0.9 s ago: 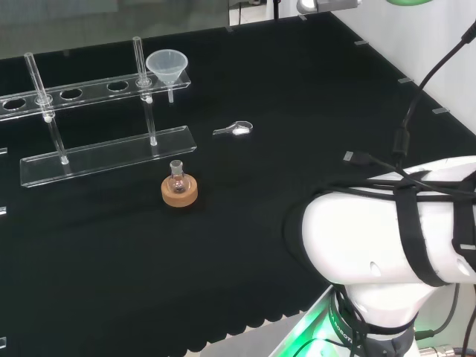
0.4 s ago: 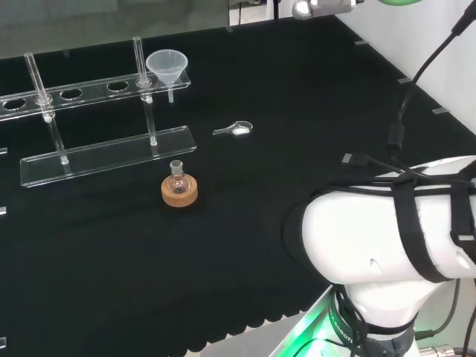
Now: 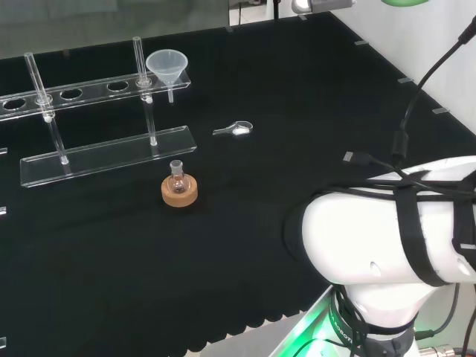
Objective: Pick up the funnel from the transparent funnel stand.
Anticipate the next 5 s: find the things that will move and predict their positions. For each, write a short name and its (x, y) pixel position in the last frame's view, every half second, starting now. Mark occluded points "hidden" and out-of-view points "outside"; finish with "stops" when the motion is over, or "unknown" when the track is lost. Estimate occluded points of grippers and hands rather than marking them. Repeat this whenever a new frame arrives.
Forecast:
robot's hand: outside outside outside outside (168, 7) (150, 22) (152, 41) (153, 49) (150, 57) (148, 62) (148, 65)

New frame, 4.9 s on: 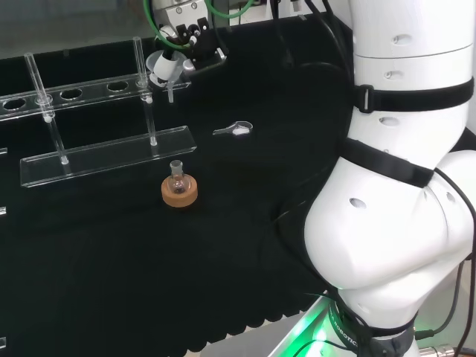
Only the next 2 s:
translucent plastic funnel: (167, 68) (167, 68) (167, 63) (166, 41) (165, 26)
robot's hand: (149, 65) (158, 70) (162, 63) (164, 41) (164, 29)

